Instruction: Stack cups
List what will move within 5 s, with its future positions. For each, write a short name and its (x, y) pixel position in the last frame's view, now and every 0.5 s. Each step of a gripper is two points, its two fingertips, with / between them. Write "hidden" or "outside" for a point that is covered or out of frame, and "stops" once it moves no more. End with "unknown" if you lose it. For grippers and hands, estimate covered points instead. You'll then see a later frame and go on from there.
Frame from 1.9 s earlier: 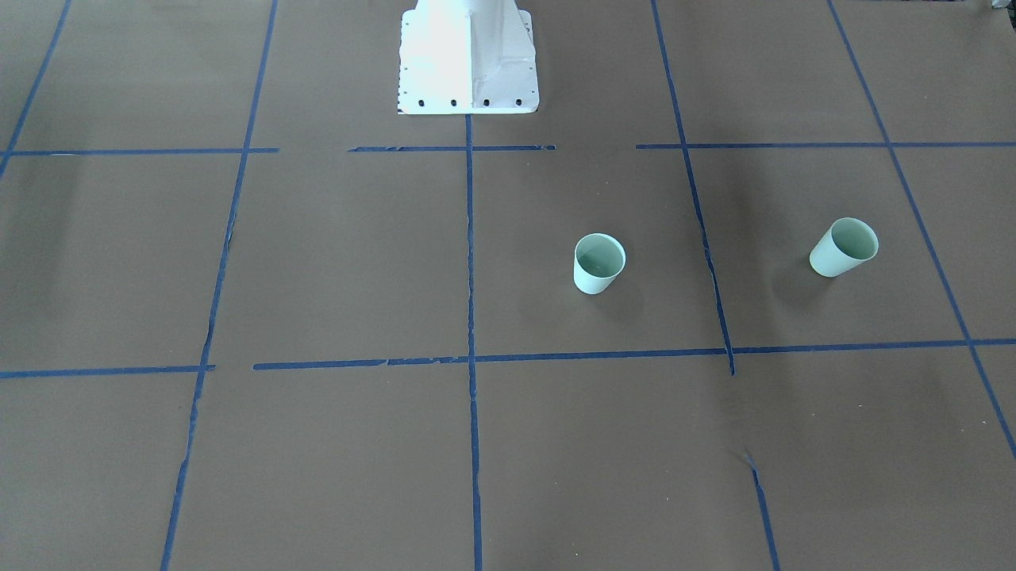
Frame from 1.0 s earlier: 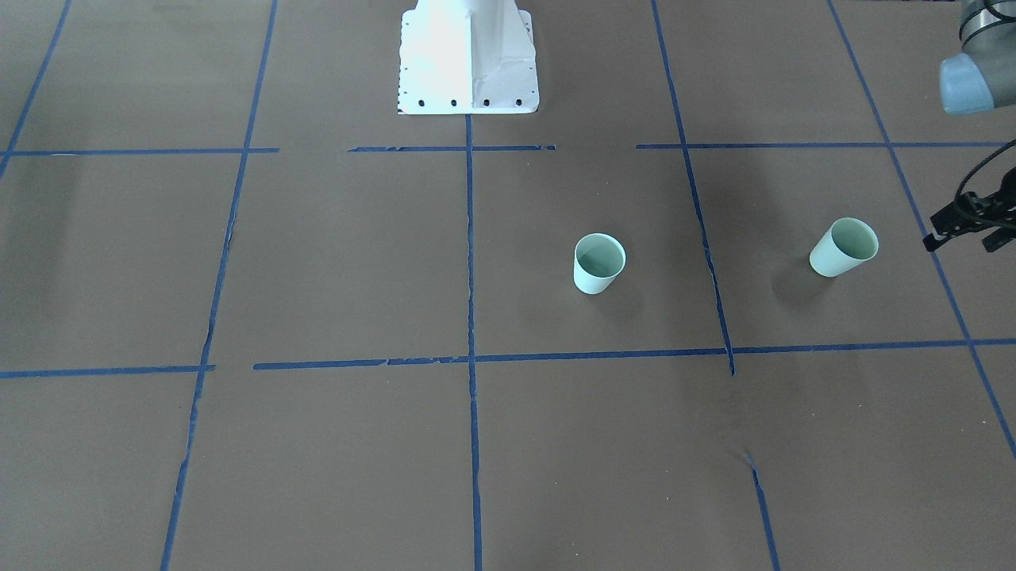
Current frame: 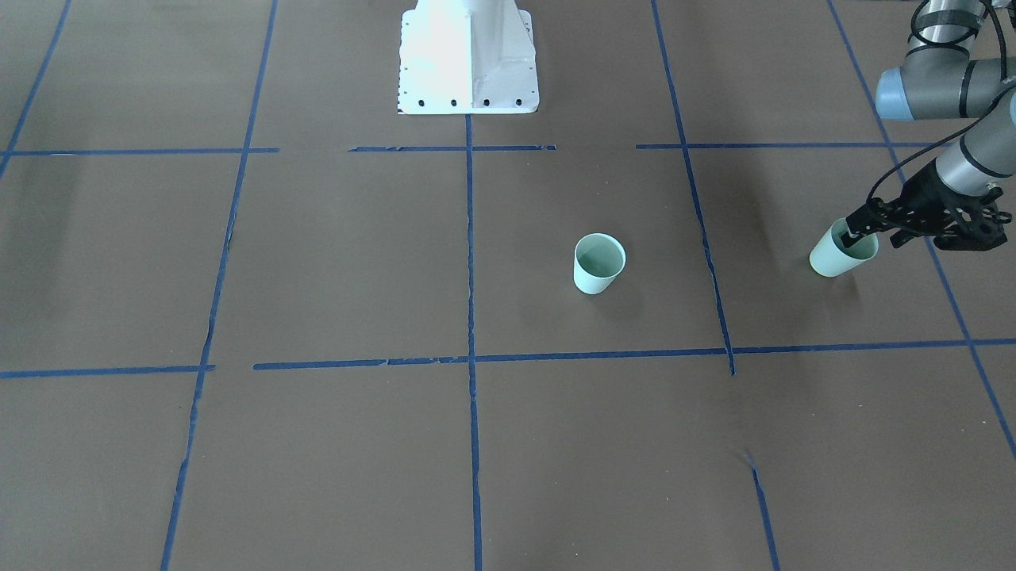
mint green cup: (843, 247) (841, 247) (811, 235) (777, 221) (736, 212) (666, 225) (622, 236) (609, 243) (605, 250) (601, 257) (600, 259)
robot's left gripper: (888, 245)/(842, 244) (860, 250)/(850, 249) (847, 228)/(845, 228) (849, 207)/(847, 207) (745, 207)/(743, 207) (663, 220)/(661, 220) (638, 235)/(636, 236) (628, 237)/(627, 238) (628, 237)/(625, 237) (643, 230)/(610, 237) (723, 226)/(667, 229)

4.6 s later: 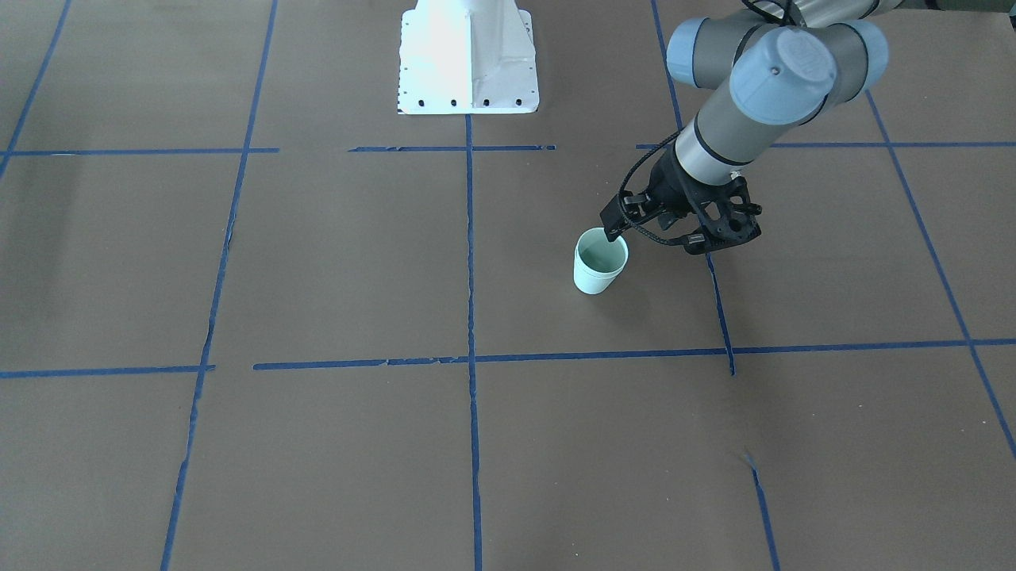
robot's left gripper: (656, 227)/(610, 236) (761, 230)/(703, 231) (909, 244)/(844, 233) outside/(956, 234) outside outside outside stops

